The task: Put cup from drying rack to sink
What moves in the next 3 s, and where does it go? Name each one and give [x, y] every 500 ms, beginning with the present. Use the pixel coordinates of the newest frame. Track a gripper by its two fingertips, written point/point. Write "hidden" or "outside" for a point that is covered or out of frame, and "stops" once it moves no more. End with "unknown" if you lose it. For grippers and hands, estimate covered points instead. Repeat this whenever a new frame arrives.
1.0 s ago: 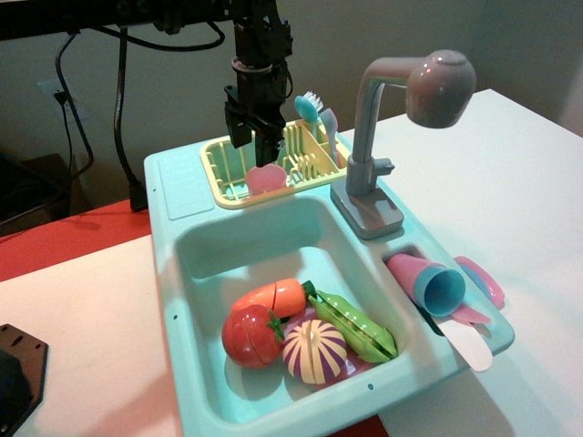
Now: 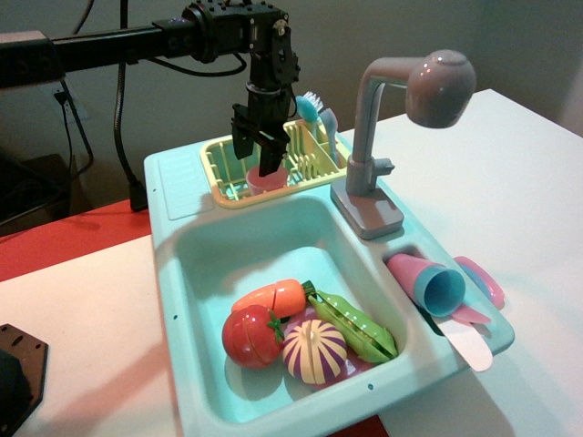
pink cup with handle: [267, 182] [265, 181] [265, 180] [272, 149] [276, 143] [267, 199] [264, 231]
black robot gripper: [241, 158]/[266, 176] [244, 183]/[263, 191] [248, 186]/[260, 186] [251, 151]/[263, 149] [253, 144]/[266, 143] [249, 197]/[258, 200] [246, 228]/[254, 233]

